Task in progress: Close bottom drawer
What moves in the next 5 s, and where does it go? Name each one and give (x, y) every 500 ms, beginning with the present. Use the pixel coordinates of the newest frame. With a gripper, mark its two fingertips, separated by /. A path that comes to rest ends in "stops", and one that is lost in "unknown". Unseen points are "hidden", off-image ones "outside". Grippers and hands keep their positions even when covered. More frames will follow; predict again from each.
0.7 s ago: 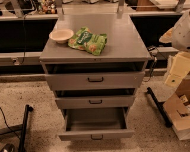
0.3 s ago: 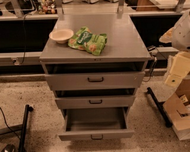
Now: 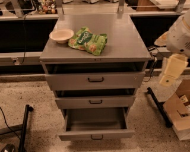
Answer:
white robot gripper with yellow fingers: (155, 43)/(161, 85) (135, 70)/(136, 107) (126, 83)/(124, 118) (121, 88)/(120, 120) (114, 104)/(113, 135) (108, 117)/(107, 148) (107, 117)/(104, 147) (109, 121)/(108, 151) (109, 122)/(108, 151) (110, 121)/(107, 150) (112, 121)/(108, 149)

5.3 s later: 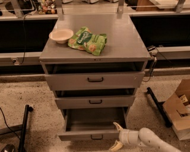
grey bottom drawer with black handle: (96, 124) (96, 124) (96, 124) (96, 124) (96, 124) (96, 124) (96, 124) (96, 122) (96, 119) (96, 115) (95, 111)
white robot gripper with yellow fingers: (113, 123)/(110, 150) (111, 127)/(109, 151) (110, 134)/(109, 147) (110, 140)/(110, 143) (109, 140)/(109, 142) (107, 140)/(107, 141) (107, 139)/(107, 141) (107, 136)/(107, 138) (108, 130)/(108, 132) (108, 123)/(108, 125) (108, 117)/(108, 118)

